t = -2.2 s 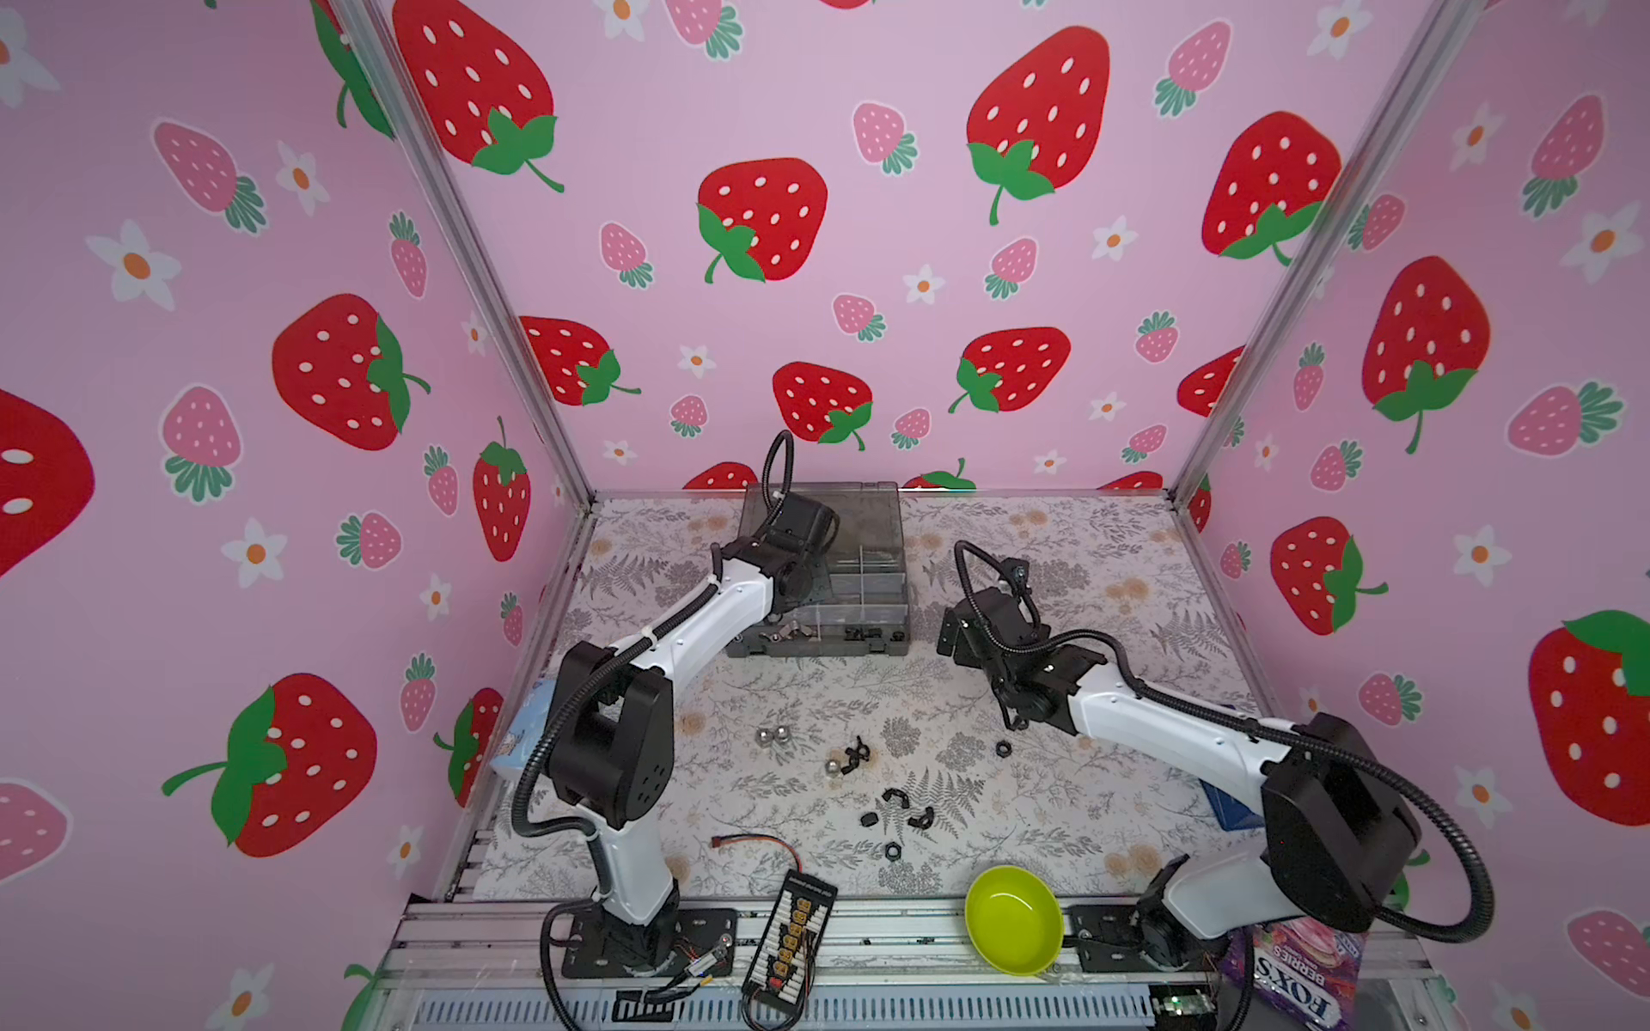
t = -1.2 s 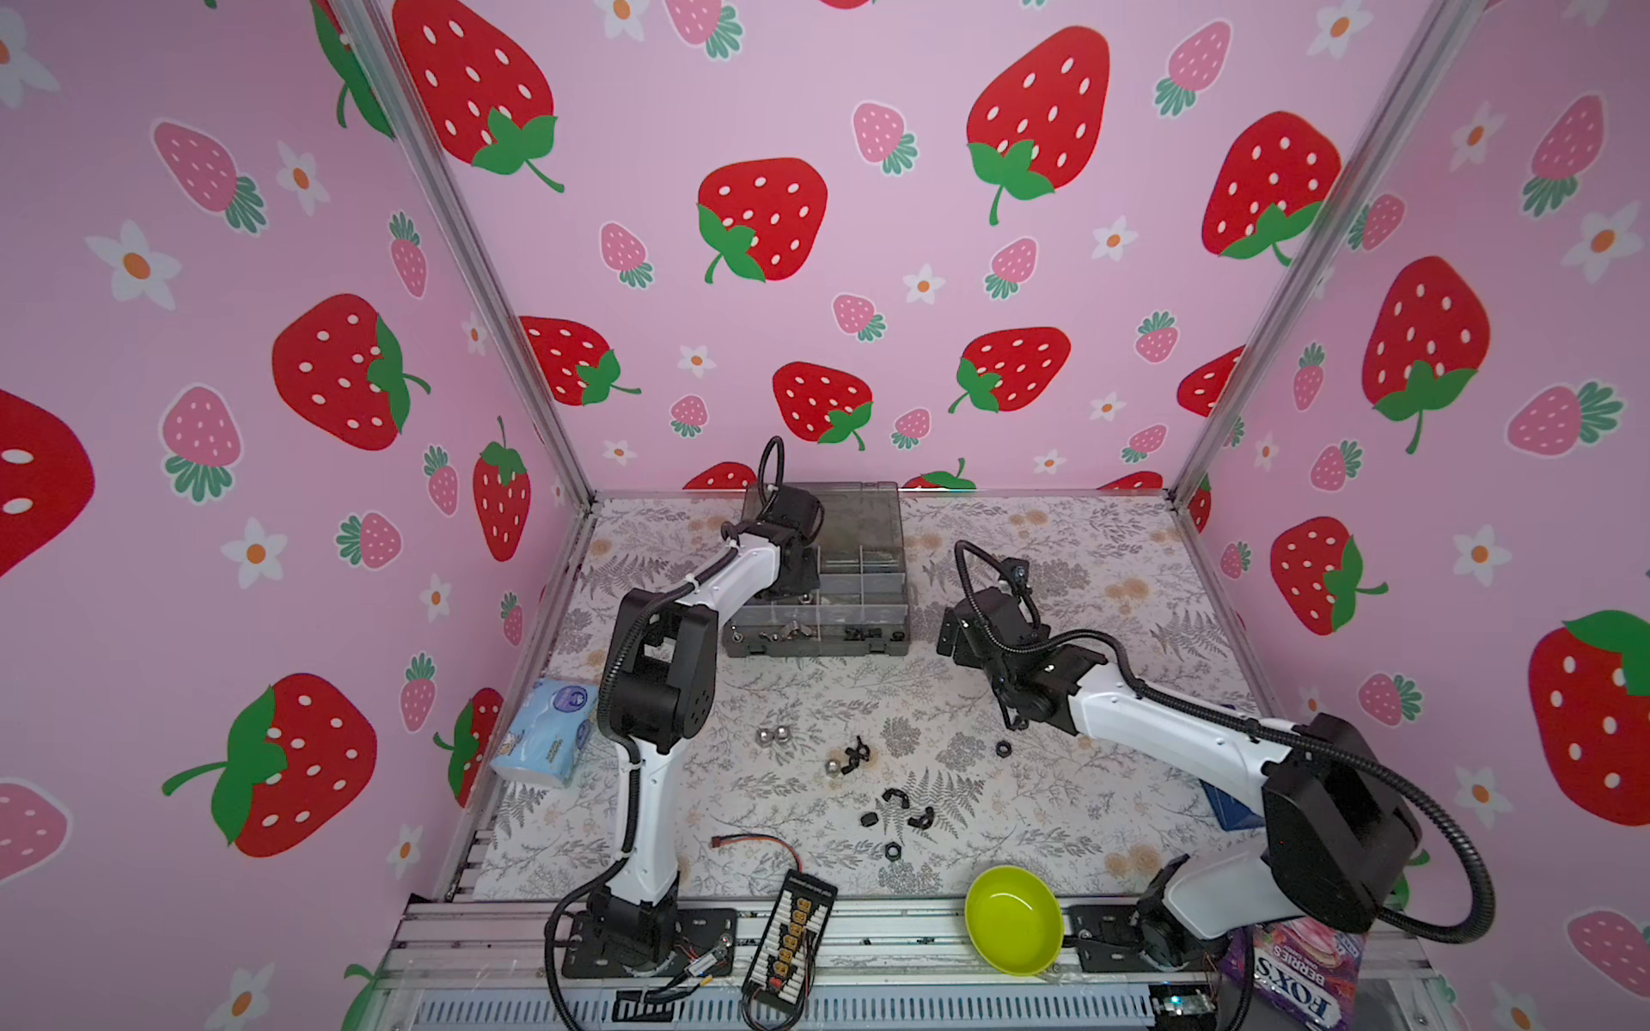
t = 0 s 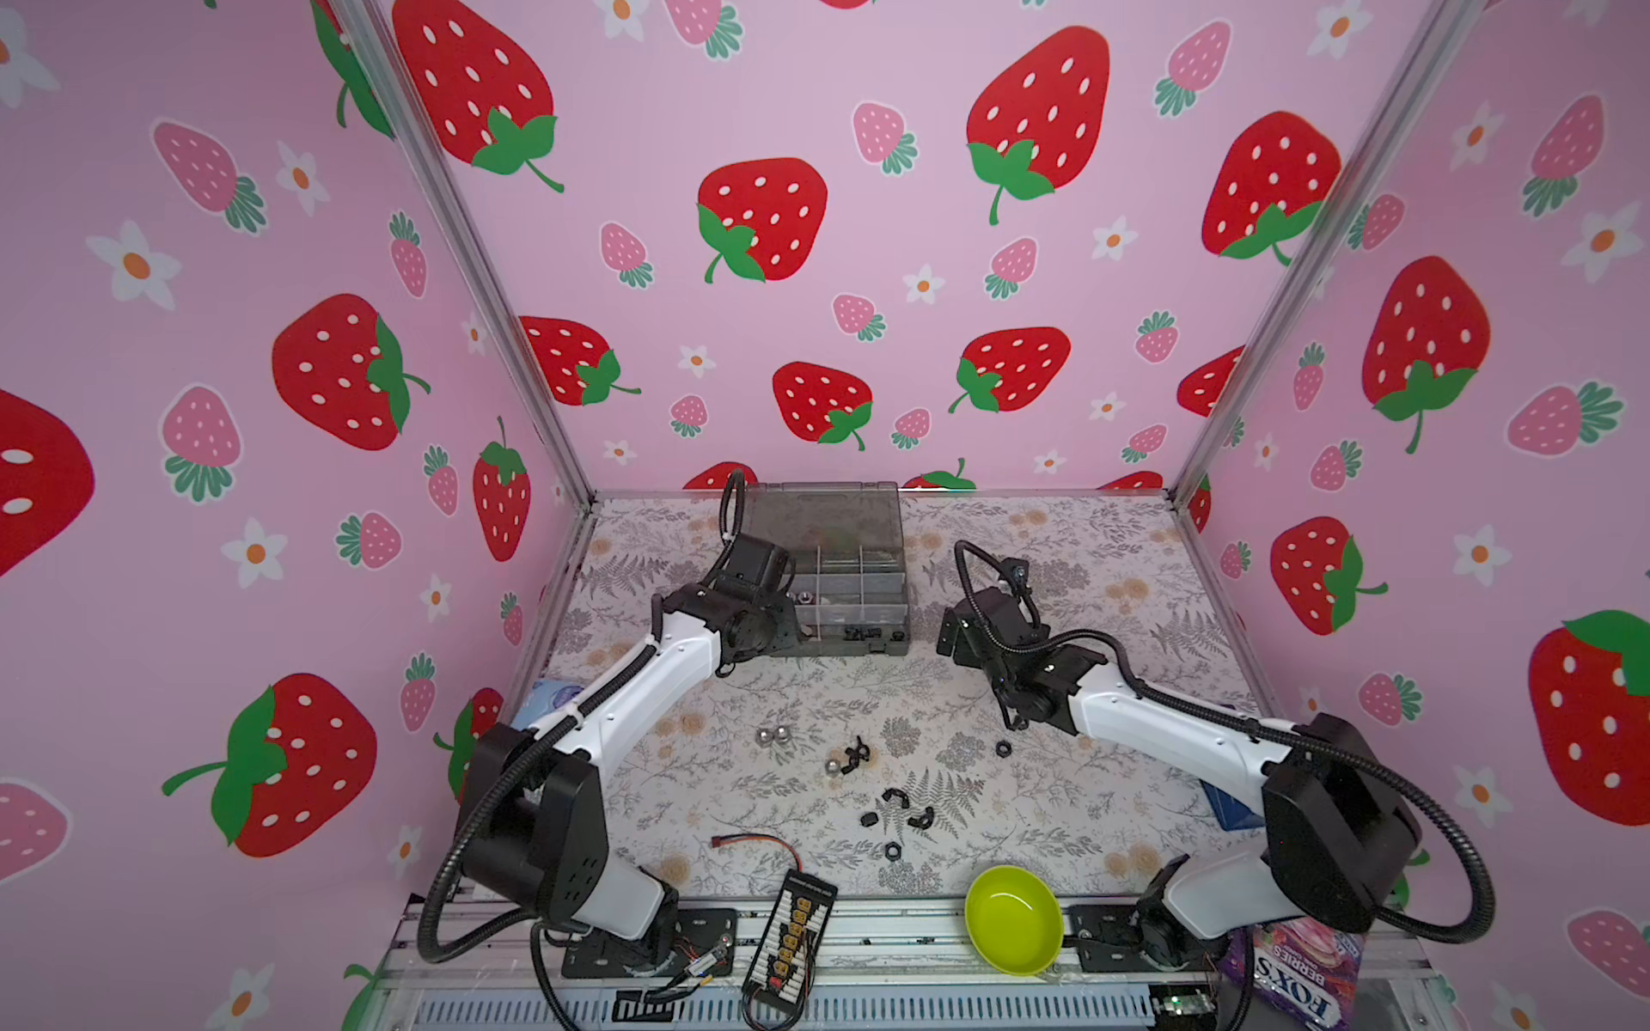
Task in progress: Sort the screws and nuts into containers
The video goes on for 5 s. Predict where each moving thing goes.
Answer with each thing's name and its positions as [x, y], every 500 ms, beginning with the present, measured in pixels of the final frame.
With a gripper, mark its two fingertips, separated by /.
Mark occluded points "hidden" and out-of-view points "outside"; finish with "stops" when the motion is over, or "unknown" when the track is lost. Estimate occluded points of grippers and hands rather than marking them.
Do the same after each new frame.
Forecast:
robot's left gripper: [754, 633]/[790, 626] [732, 732]/[775, 726] [740, 746]/[779, 744] [745, 745]/[779, 743] [751, 739]/[778, 736] [742, 739]/[765, 735] [745, 740]/[766, 736] [749, 741]/[769, 737] [749, 742]/[766, 738] [750, 742]/[764, 738] [755, 709]/[769, 706]

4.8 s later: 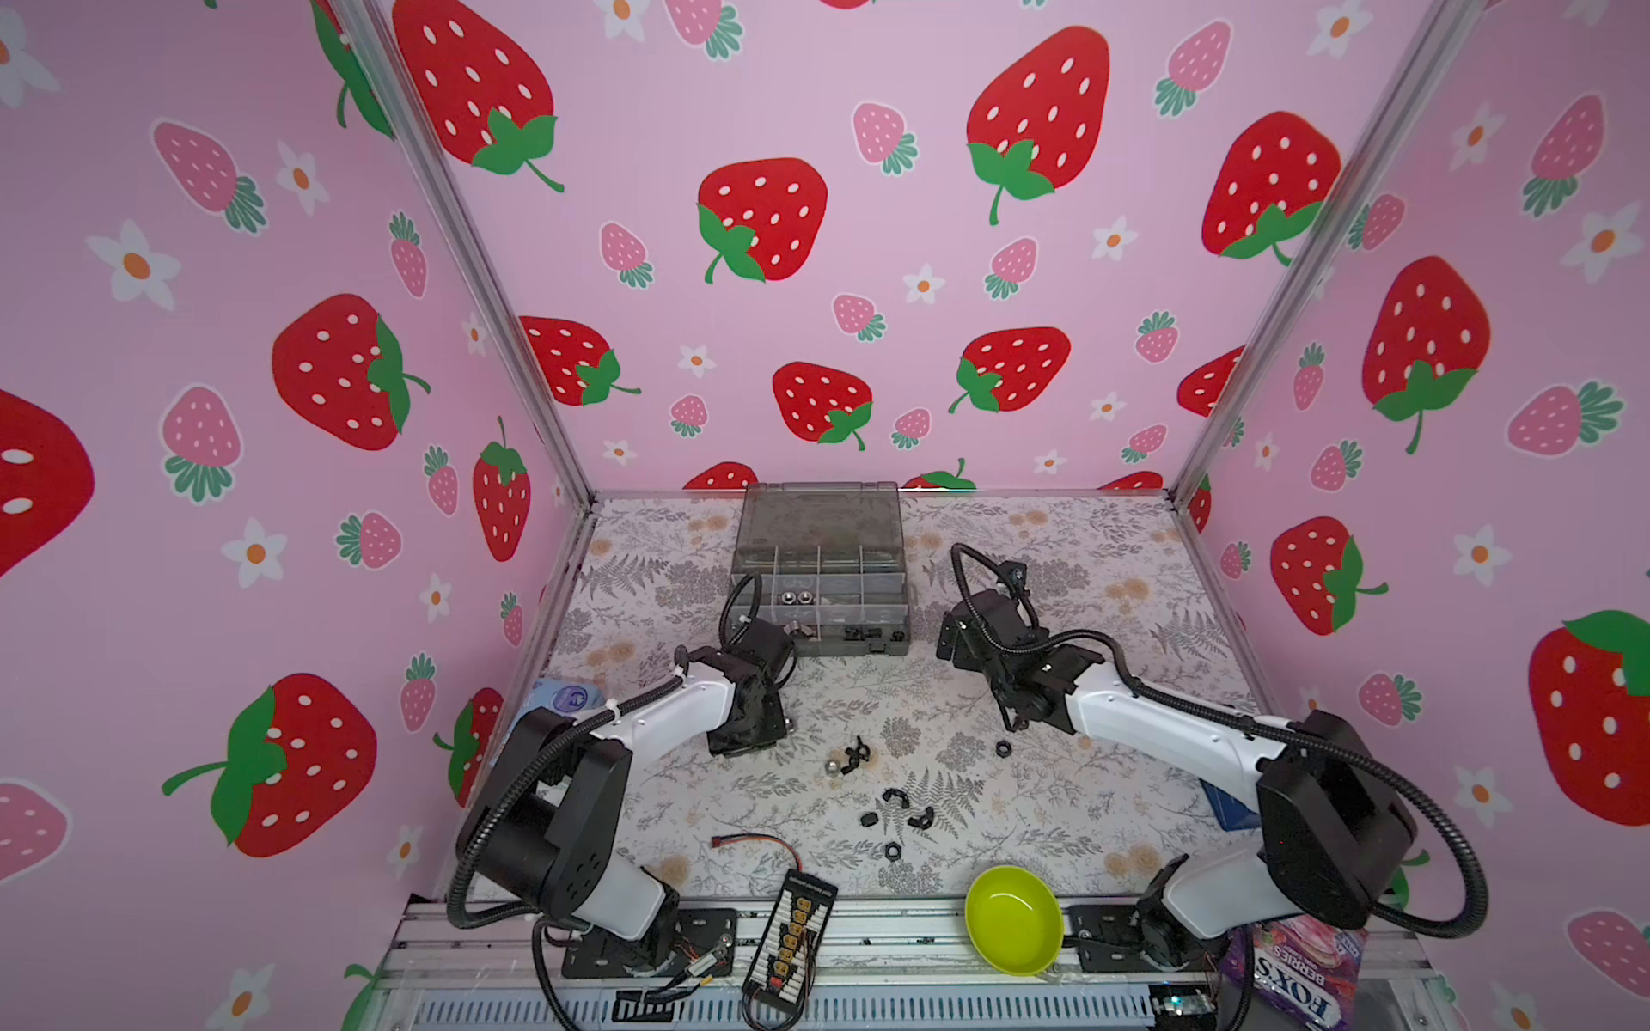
robot's left gripper: [747, 742]/[762, 739] [771, 642]/[786, 639] [788, 579]/[802, 576] [799, 593]/[812, 591] [796, 597]/[816, 593] [786, 580]/[808, 576] [753, 646]/[776, 639] [770, 718]/[793, 712] [775, 731]/[798, 725] stops

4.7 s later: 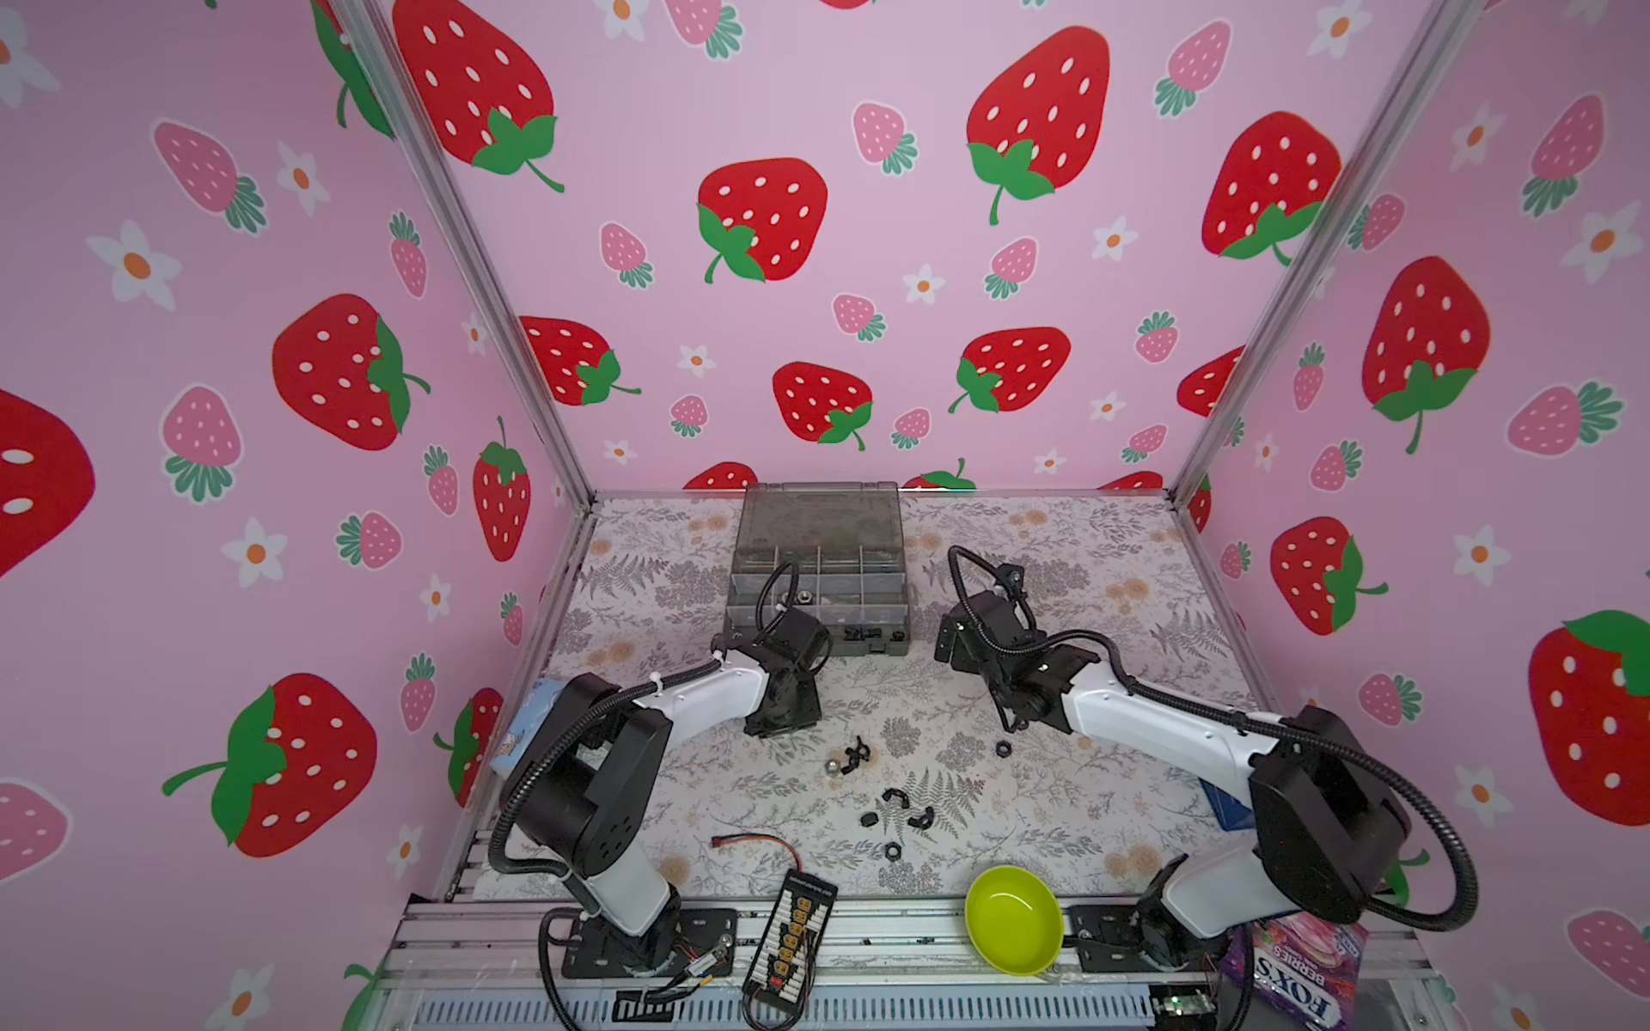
robot's left gripper: [782, 722]/[805, 717] [785, 723]/[807, 720] [787, 723]/[803, 721] [789, 722]/[804, 721] [790, 700]/[804, 697] [782, 624]/[797, 621] [773, 587]/[787, 583] stops

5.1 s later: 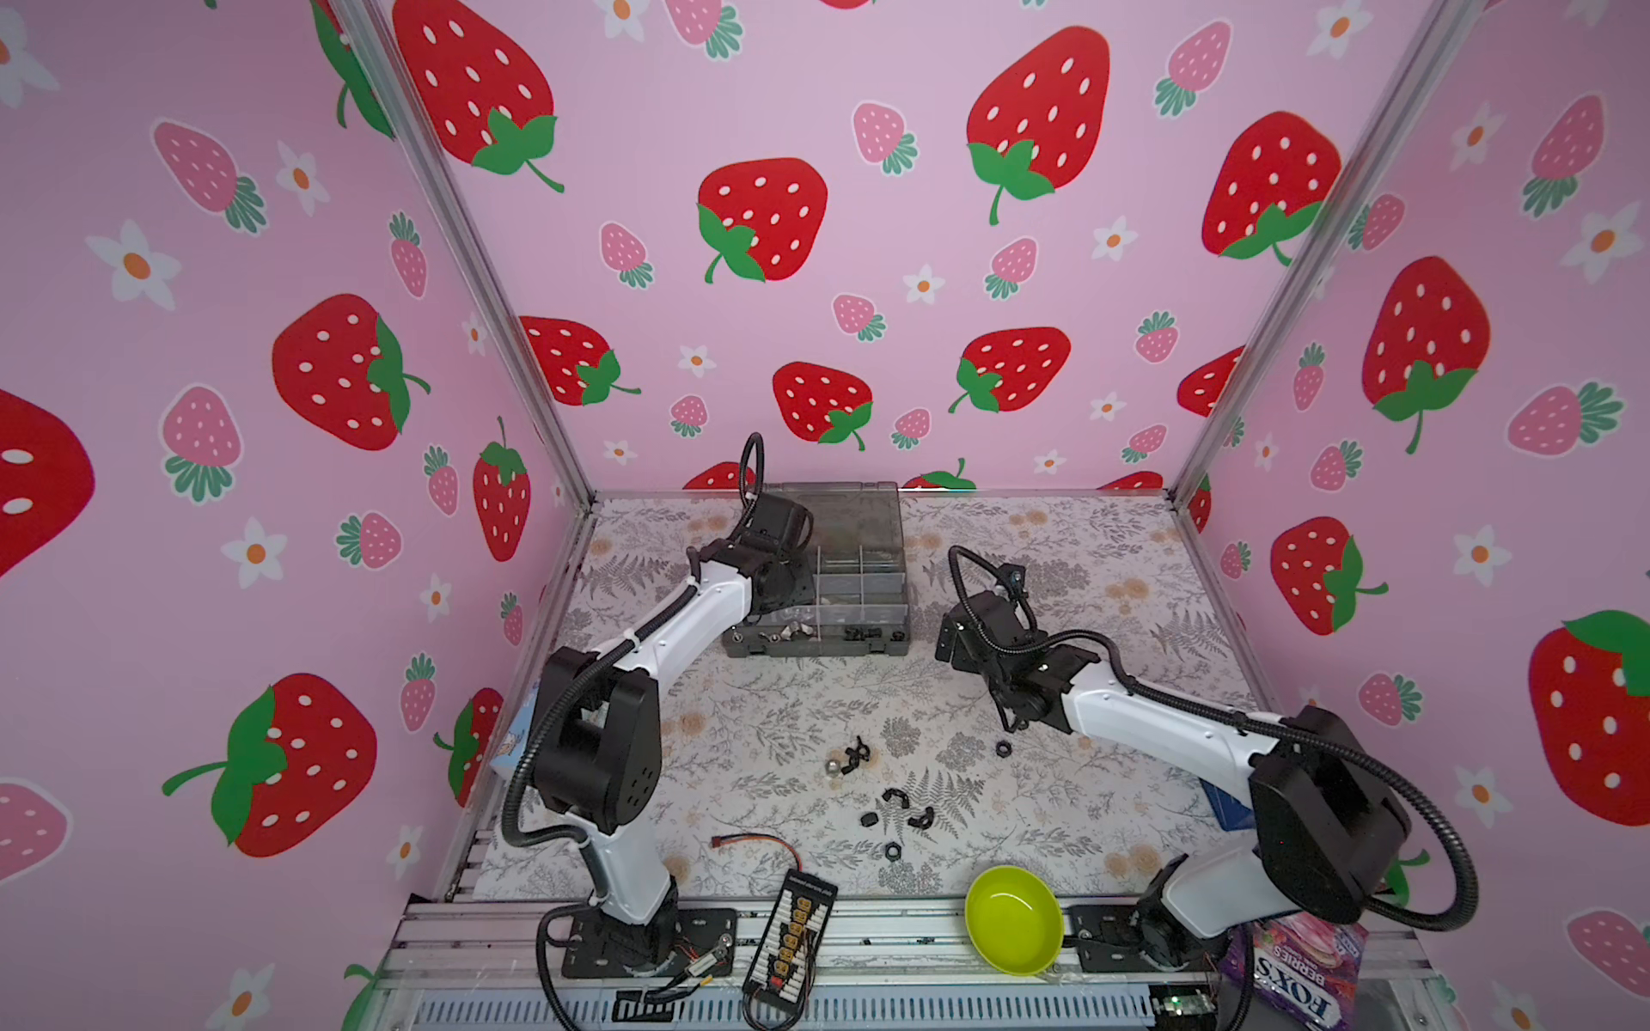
robot's left gripper: [779, 590]/[800, 585] [778, 668]/[818, 669] [803, 733]/[849, 748] [809, 754]/[845, 771] [810, 752]/[842, 767] [814, 760]/[837, 771] [822, 757]/[844, 767] [820, 763]/[838, 770] [818, 762]/[832, 766] [800, 749]/[814, 752] [787, 692]/[800, 692]

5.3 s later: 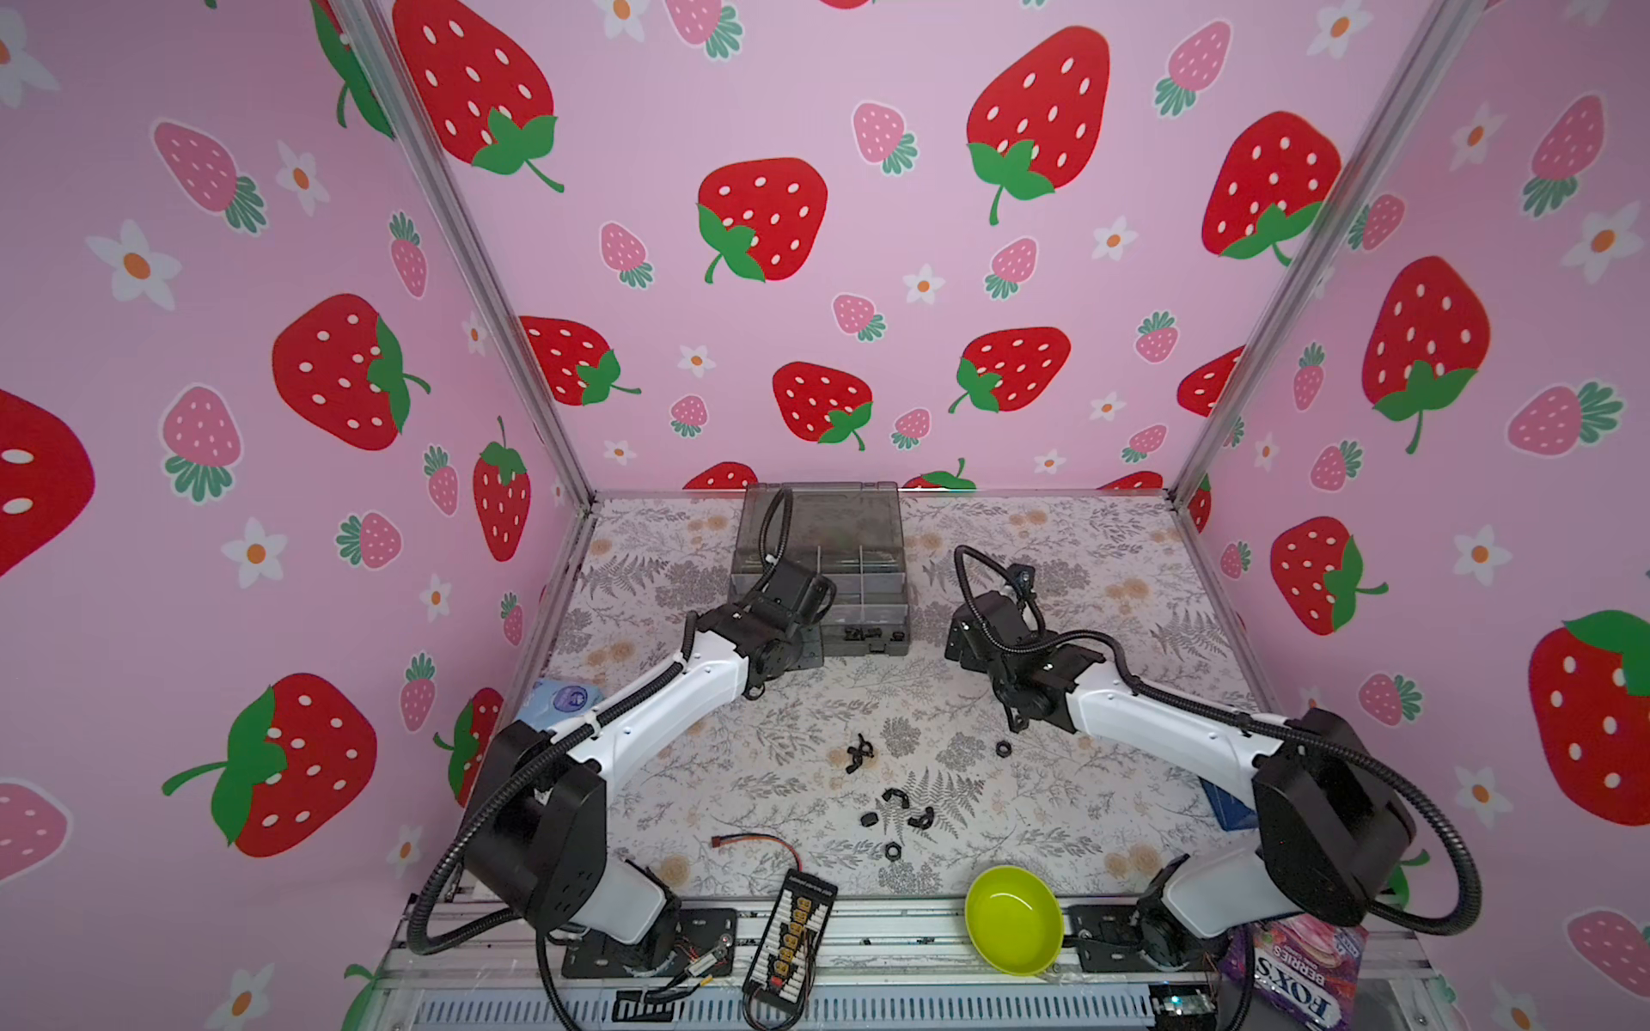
robot's left gripper: [785, 643]/[799, 642] [787, 581]/[799, 579] [790, 584]/[801, 582] [780, 589]/[807, 584] [744, 597]/[802, 579] [712, 636]/[772, 611] [701, 653]/[761, 625] [699, 656]/[759, 628] [690, 662]/[750, 632] [682, 671]/[742, 640] [679, 676]/[739, 645]
robot's right gripper: [961, 621]/[1023, 633] [963, 618]/[1025, 631] [964, 618]/[1026, 630] [961, 640]/[1024, 647] [911, 692]/[956, 680] [870, 745]/[892, 730] [865, 756]/[875, 747] [866, 746]/[867, 745] [863, 696]/[864, 694] [852, 577]/[854, 576] [833, 581]/[835, 580]

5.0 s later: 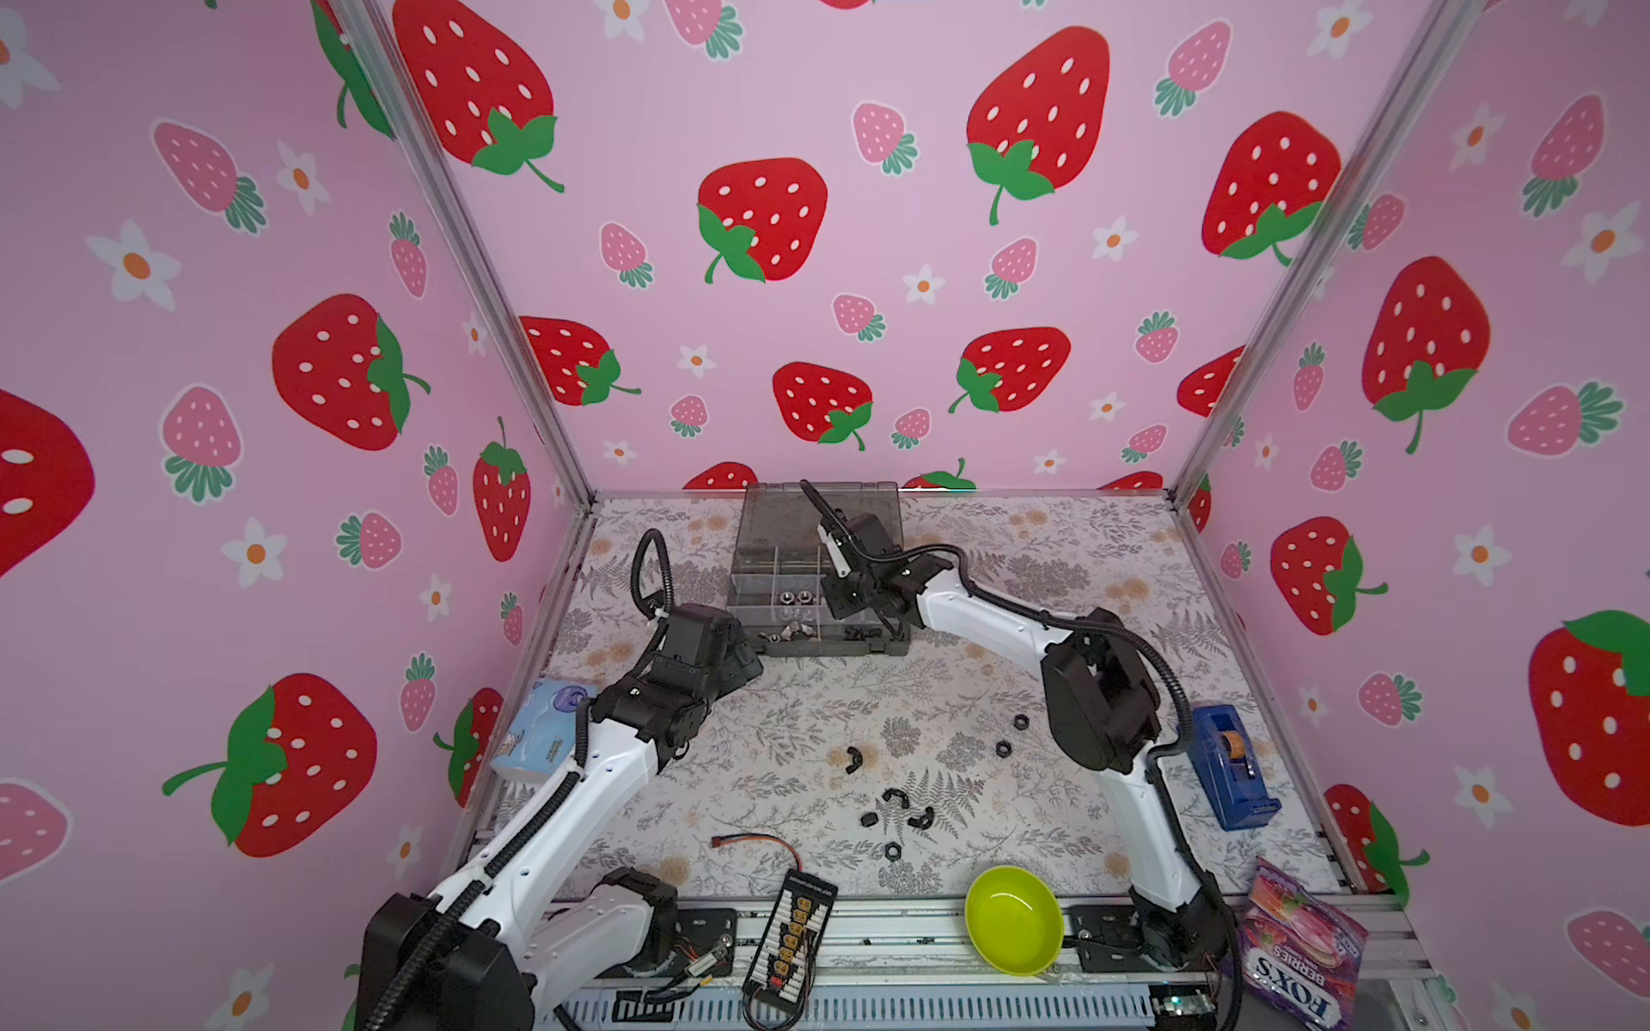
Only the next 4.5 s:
robot's left gripper: [679, 676]/[739, 645] [679, 678]/[739, 646] [683, 678]/[742, 647] [744, 706]/[803, 690] [818, 762]/[856, 763] [848, 754]/[869, 756] [851, 757]/[865, 758] [863, 747]/[866, 747] [858, 746]/[861, 746] [848, 686]/[851, 686]
robot's right gripper: [833, 581]/[835, 580] [837, 587]/[838, 586] [830, 584]/[843, 579] [869, 596]/[895, 587] [938, 656]/[991, 650] [959, 680]/[1014, 676] [952, 706]/[1007, 700] [948, 725]/[1002, 717] stops

